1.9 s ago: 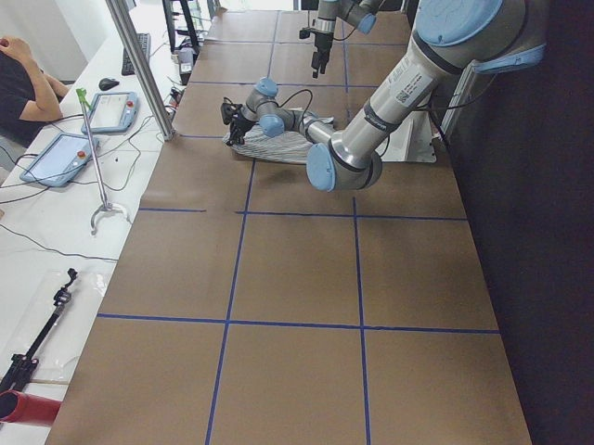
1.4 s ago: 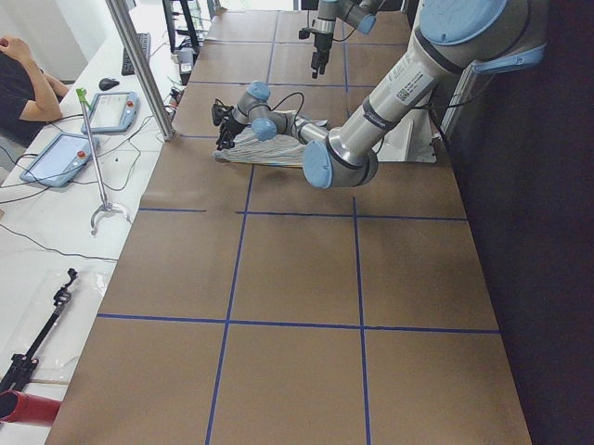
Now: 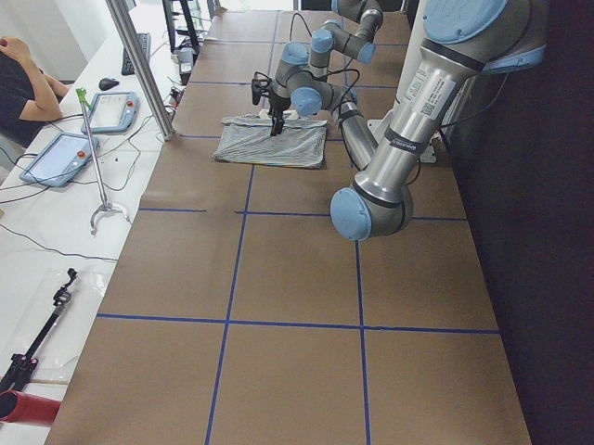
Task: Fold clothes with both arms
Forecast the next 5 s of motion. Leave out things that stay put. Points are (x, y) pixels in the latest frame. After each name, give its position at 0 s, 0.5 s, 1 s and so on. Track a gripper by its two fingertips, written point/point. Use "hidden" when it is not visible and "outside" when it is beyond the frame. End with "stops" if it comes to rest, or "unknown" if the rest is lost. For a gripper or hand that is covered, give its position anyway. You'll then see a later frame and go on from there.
robot's left gripper: (274, 136)/(272, 117) (282, 135)/(281, 115) (283, 135)/(281, 116) (283, 135)/(282, 115) (285, 133)/(283, 113) (287, 131)/(286, 111) stops
robot's right gripper: (315, 116)/(317, 103) (316, 128)/(317, 114) (318, 129)/(319, 113) (320, 128)/(320, 113) (319, 124)/(318, 108) (317, 113)/(317, 97) (314, 111)/(312, 96) (308, 121)/(306, 106) stops

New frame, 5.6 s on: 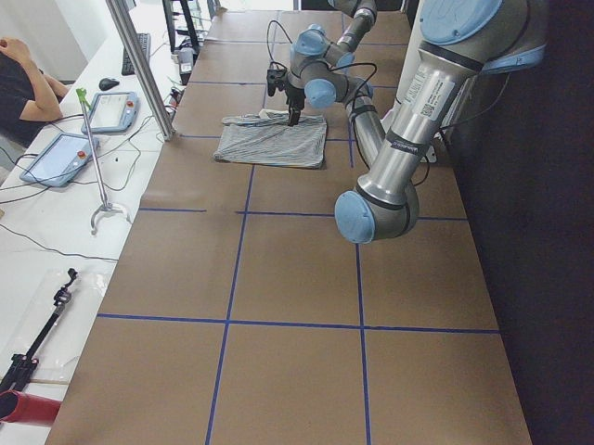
robot's right gripper: (302, 110)/(300, 95) (292, 110)/(290, 94) (283, 124)/(280, 108) (285, 126)/(282, 110) (284, 121)/(281, 106) (280, 97)/(275, 81) (265, 103)/(261, 87) (251, 115)/(248, 99) (248, 122)/(245, 107) stops

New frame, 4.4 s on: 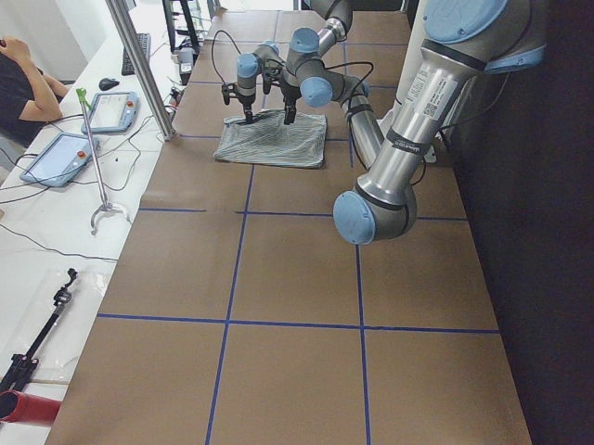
robot's left gripper: (287, 124)/(286, 104) (287, 124)/(287, 103) (287, 123)/(286, 103) (288, 129)/(287, 109) (310, 148)/(303, 131) (318, 163)/(308, 149) (321, 168)/(311, 156) (320, 170)/(312, 159) (319, 165)/(317, 163) (319, 160)/(319, 159) (321, 156)/(321, 155)
robot's right gripper: (250, 124)/(247, 109) (250, 123)/(246, 107) (237, 103)/(233, 88) (236, 98)/(234, 84) (263, 92)/(264, 81) (274, 95)/(277, 85) (275, 95)/(278, 85) (275, 95)/(278, 85) (275, 95)/(278, 85) (276, 95)/(279, 85) (293, 101)/(301, 92)

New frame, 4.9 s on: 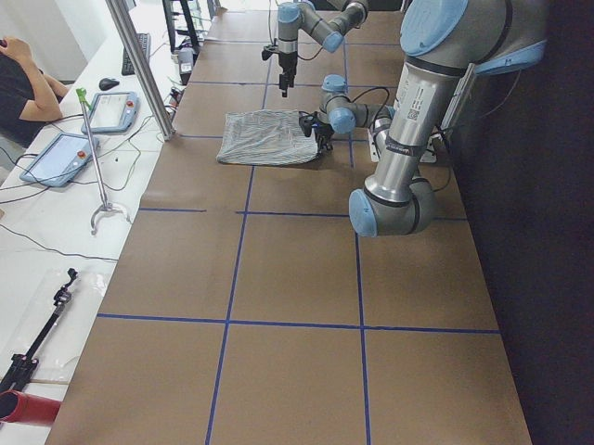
striped shirt: (272, 138) (273, 138) (273, 138) (273, 138) (273, 138) (273, 138) (274, 138) (274, 138) (274, 138) (284, 139) (295, 141)
robot's left gripper: (321, 156)/(320, 155) (322, 156)/(322, 155) (322, 154)/(322, 153) (323, 152)/(322, 152) (323, 152)/(322, 151) (323, 151)/(322, 151) (323, 151)/(322, 150) (323, 151)/(322, 150) (323, 149)/(323, 148) (341, 143)/(341, 143) (352, 143)/(352, 142)
robot's right gripper: (287, 99)/(293, 89) (311, 113)/(323, 104) (317, 124)/(331, 116) (315, 128)/(329, 120) (315, 129)/(329, 121) (316, 129)/(328, 122) (320, 128)/(326, 125) (321, 127)/(323, 126) (322, 127)/(323, 127) (333, 121)/(333, 120) (342, 122)/(343, 121)

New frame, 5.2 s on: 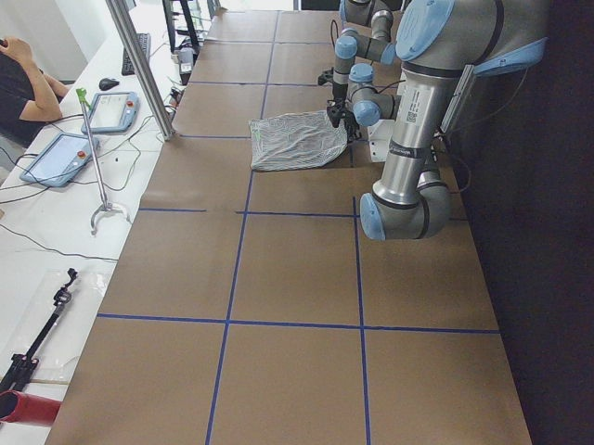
striped shirt: (298, 141) (295, 141) (290, 142) (282, 141) (276, 141) stops
robot's left gripper: (349, 143)/(349, 142) (338, 146)/(337, 145) (324, 146)/(324, 145) (264, 160)/(262, 156) (235, 177)/(229, 160) (237, 171)/(230, 153) (238, 171)/(231, 153) (238, 170)/(232, 152) (242, 167)/(236, 149) (242, 167)/(236, 148) (230, 168)/(229, 148)
robot's right gripper: (338, 121)/(339, 120) (323, 119)/(324, 119) (312, 122)/(313, 121) (263, 122)/(264, 121) (232, 117)/(239, 112) (232, 110)/(242, 100) (254, 124)/(258, 110) (262, 128)/(260, 112) (256, 127)/(253, 110) (233, 109)/(229, 92) (235, 73)/(232, 59)

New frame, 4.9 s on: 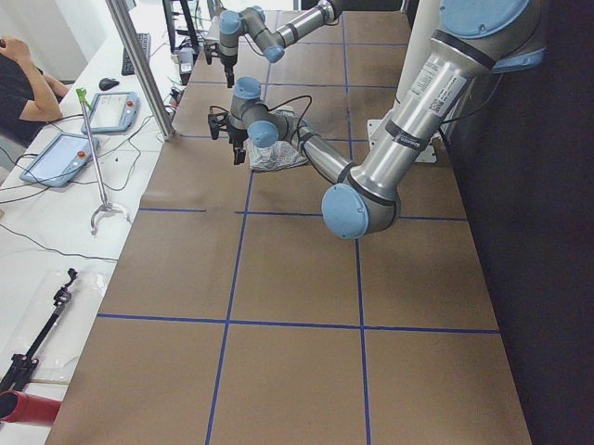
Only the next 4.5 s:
robot's left gripper: (236, 165)/(232, 145) (207, 189)/(213, 168) (190, 241)/(209, 219) (213, 279)/(230, 253) (228, 303)/(244, 274) (234, 319)/(249, 288) (235, 321)/(251, 291) stops
robot's right gripper: (232, 87)/(229, 72) (252, 32)/(249, 20) (283, 2)/outside outside (299, 6)/outside (298, 9)/(298, 4) (298, 9)/(297, 3) (297, 9)/(297, 3) (296, 8)/(296, 2) (292, 7)/(293, 1)

